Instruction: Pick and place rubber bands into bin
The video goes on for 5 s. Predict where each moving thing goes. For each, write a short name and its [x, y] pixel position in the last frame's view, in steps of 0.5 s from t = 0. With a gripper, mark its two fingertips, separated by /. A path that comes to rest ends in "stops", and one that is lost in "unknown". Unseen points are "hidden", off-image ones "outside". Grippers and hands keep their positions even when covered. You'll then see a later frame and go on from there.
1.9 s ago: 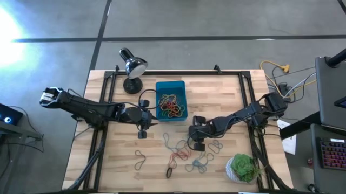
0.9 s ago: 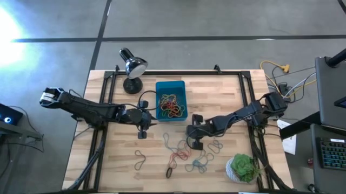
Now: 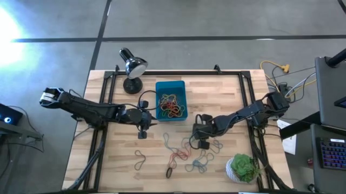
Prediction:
grey-blue rubber band: [188, 142] [188, 142] [188, 142] [188, 142] [190, 137] [190, 126] [189, 115] [187, 105] [180, 99] [175, 94] [176, 95]
robot's right gripper: [199, 133]/[199, 133] [197, 133]/[197, 132] [197, 131]/[198, 129] [197, 130]/[197, 130] [196, 131]/[196, 130] [198, 129]/[198, 129] [191, 124]/[191, 124] [184, 101]/[184, 101] [175, 89]/[175, 89] stops

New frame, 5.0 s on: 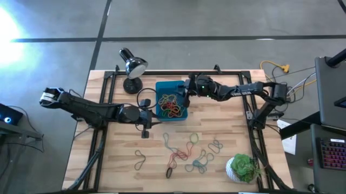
grey-blue rubber band: [176, 95] [173, 97] [172, 98] stops
green rubber band: [194, 138] [194, 138] [194, 138] [194, 138] [194, 138] hidden hidden hidden hidden [189, 135] [181, 114]
robot's right gripper: [174, 91]/[175, 87] [173, 95]/[174, 91] [172, 98]/[173, 93] [189, 126]/[189, 122] [195, 145]/[194, 141] [194, 145]/[194, 141] [195, 145]/[194, 141] [195, 145]/[194, 142] [195, 143]/[195, 143] [189, 133]/[189, 133] [179, 112]/[179, 112]

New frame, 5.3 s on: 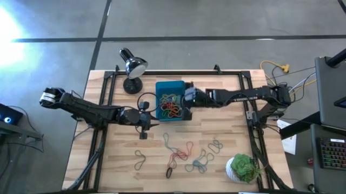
green rubber band: [176, 101] [174, 92] [175, 91] [172, 92] stops
dark brown rubber band: [140, 160] [140, 160] [140, 160] [140, 160] [140, 160] [140, 160] [140, 160] [140, 160] [140, 160] [142, 158] [144, 154]
robot's left gripper: [159, 120]/[159, 123] [159, 120]/[159, 123] [160, 119]/[160, 123] [161, 119]/[161, 123] [160, 119]/[160, 123] [158, 129]/[157, 132] [146, 141]/[144, 144] [145, 151]/[144, 154] [146, 154]/[145, 157] [144, 155]/[143, 158] [143, 155]/[143, 155]
robot's right gripper: [176, 102]/[176, 102] [173, 91]/[173, 91] [175, 91]/[175, 91] [171, 93]/[171, 93] [170, 95]/[170, 94] [173, 102]/[173, 99] [177, 118]/[177, 114] [182, 136]/[180, 131] [187, 147]/[185, 142] [187, 149]/[186, 144] [188, 150]/[187, 145]

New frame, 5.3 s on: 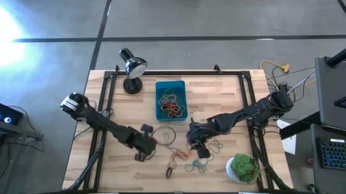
dark brown rubber band: [146, 151] [156, 136] [165, 109] [166, 105] [168, 101] stops
robot's left gripper: [151, 147]/[151, 147] [162, 129]/[162, 129] [163, 103]/[163, 103] [169, 95]/[169, 95] [171, 97]/[171, 98] [172, 97]/[172, 102] [164, 121]/[164, 126] [161, 137]/[159, 142] [160, 139]/[158, 144] [158, 140]/[156, 145] [155, 141]/[153, 146]
robot's right gripper: [191, 149]/[190, 145] [194, 151]/[193, 147] [193, 149]/[193, 146] [193, 149]/[192, 145] [192, 148]/[192, 144] [192, 147]/[192, 144] [190, 147]/[190, 144] [190, 146]/[189, 143] [189, 143]/[189, 141] [190, 142]/[190, 141] [195, 140]/[195, 140]

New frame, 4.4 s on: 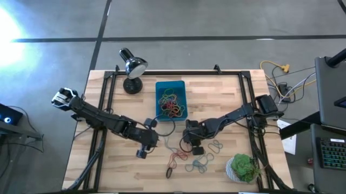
red rubber band: [187, 150] [187, 149] [185, 146] [183, 140] [179, 121] [175, 102] [173, 98] [171, 98] stops
robot's left gripper: [159, 140]/[157, 145] [155, 141]/[154, 146] [152, 140]/[151, 145] [150, 140]/[149, 145] [147, 139]/[146, 144] [146, 139]/[146, 144] [146, 139]/[146, 143] [147, 139]/[146, 143] [148, 139]/[148, 144] [160, 143]/[159, 148] [165, 145]/[163, 149]
robot's right gripper: [190, 142]/[190, 140] [194, 141]/[194, 141] [196, 137]/[196, 137] [190, 129]/[190, 129] [181, 116]/[181, 116] [180, 91]/[180, 91] [173, 86]/[173, 86] [171, 92]/[171, 92] [172, 98]/[172, 94] [187, 121]/[186, 117] [196, 144]/[195, 139]

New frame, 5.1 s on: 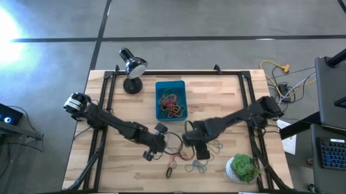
blue rubber band: [169, 144] [169, 144] [169, 144] [169, 144] [169, 144] [169, 144] [169, 144] [169, 142] [169, 132] [170, 114] [169, 103]
robot's left gripper: [166, 144]/[164, 148] [168, 143]/[166, 147] [168, 146]/[166, 149] [169, 144]/[166, 148] [168, 146]/[165, 149] [166, 147]/[165, 149] [165, 148]/[165, 148] [164, 143]/[164, 143] [167, 131]/[167, 131] [168, 105]/[168, 105] [169, 99]/[169, 99]
robot's right gripper: [198, 146]/[197, 141] [201, 150]/[201, 145] [207, 148]/[208, 144] [209, 148]/[210, 145] stops

